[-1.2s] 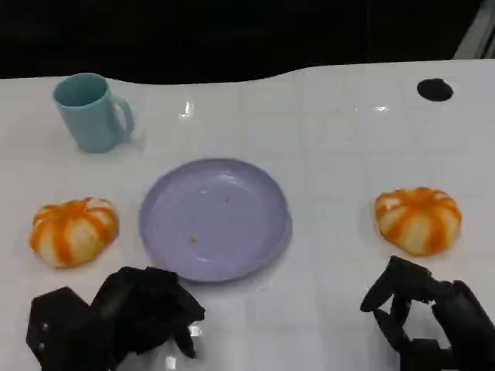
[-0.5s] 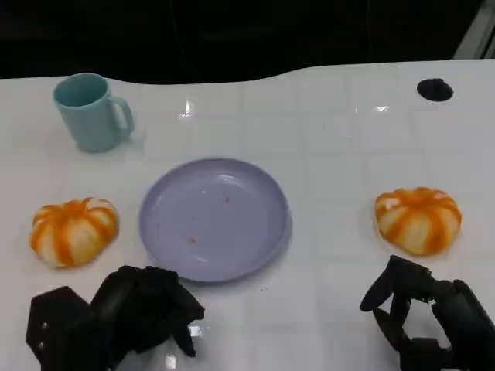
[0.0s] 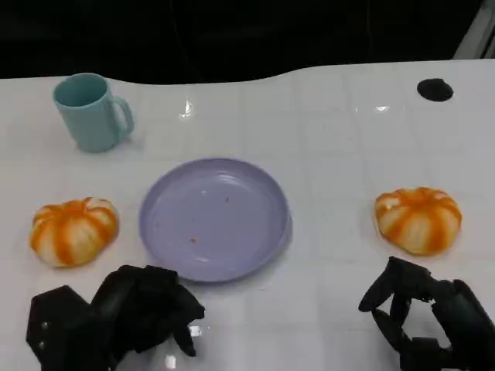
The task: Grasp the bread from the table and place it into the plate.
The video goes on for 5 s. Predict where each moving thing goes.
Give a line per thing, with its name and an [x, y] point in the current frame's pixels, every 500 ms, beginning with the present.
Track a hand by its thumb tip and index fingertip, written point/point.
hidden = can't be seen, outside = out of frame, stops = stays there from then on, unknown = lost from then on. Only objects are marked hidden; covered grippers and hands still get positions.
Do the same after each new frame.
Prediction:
orange-striped bread roll: [418, 221] [418, 221] [418, 221] [418, 221] [418, 221] [417, 218] [415, 212] [413, 206] [376, 199] [314, 189] [265, 187]
left robot hand: [193, 354]/[201, 315] [193, 354]/[201, 315] [193, 355]/[202, 315] [194, 355]/[202, 315] [195, 355]/[203, 316] [195, 356]/[204, 317] [194, 357]/[204, 318] [194, 358]/[205, 319] [195, 359]/[206, 320] [197, 360]/[208, 321] [198, 362]/[209, 322]
right robot hand: [374, 311]/[361, 308] [386, 298]/[371, 269] [399, 286]/[381, 230] [404, 276]/[384, 207] [404, 269]/[383, 195] [400, 261]/[381, 194] [395, 252]/[380, 200] [389, 244]/[379, 207] [353, 234]/[343, 204] [296, 225]/[285, 195] [250, 222]/[238, 193]

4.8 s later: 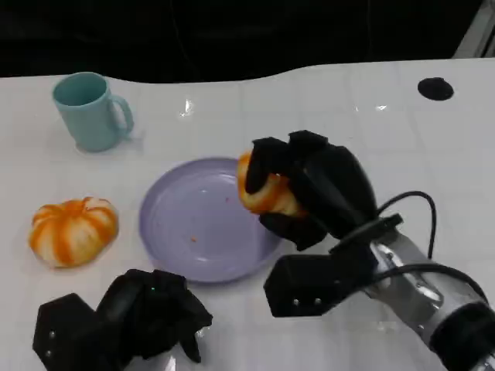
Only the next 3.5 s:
orange-striped bread roll: [278, 184] [247, 192] [211, 225] [209, 225] stops
right robot hand: [261, 219]/[251, 190] [232, 226]/[218, 196] [210, 231]/[182, 170] [244, 250]/[217, 190] [279, 270]/[252, 210] [323, 286]/[304, 260] [355, 301]/[342, 300] [364, 317]/[351, 316]

